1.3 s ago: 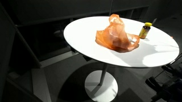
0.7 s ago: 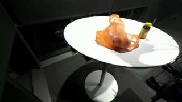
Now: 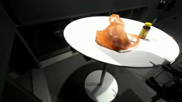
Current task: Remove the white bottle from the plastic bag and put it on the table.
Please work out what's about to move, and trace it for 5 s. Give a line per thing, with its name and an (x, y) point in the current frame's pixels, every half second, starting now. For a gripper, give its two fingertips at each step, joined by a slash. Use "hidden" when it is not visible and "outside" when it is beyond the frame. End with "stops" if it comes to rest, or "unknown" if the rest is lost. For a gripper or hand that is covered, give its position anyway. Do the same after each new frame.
white bottle: (127, 39) (127, 39) (127, 39) (127, 39) (127, 39) (127, 39) (127, 39) (127, 39) (126, 39) (124, 35) (123, 29)
gripper: (166, 13)/(159, 11) (153, 15)/(152, 17) (151, 15)/(150, 18) (142, 22)/(145, 27) (136, 29)/(144, 35) (135, 30)/(142, 36) (127, 33)/(133, 40) (123, 35)/(128, 42) (122, 38)/(125, 43) (121, 36)/(124, 40) (121, 29)/(122, 32)

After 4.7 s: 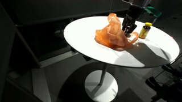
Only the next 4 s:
white bottle: (123, 34) (123, 27) (127, 22) (131, 25) (133, 29) (135, 34) stops
brown bottle with yellow cap: (145, 31) (145, 31) (145, 31) (145, 31) (146, 31) (149, 31) stops
gripper: (121, 34)/(123, 37) (121, 27)/(122, 30) (127, 22)/(127, 25) (132, 25)/(132, 27) (133, 30)/(133, 32) (135, 34)/(136, 37) (138, 30)/(139, 34) (146, 22)/(146, 24) (154, 8)/(151, 9)

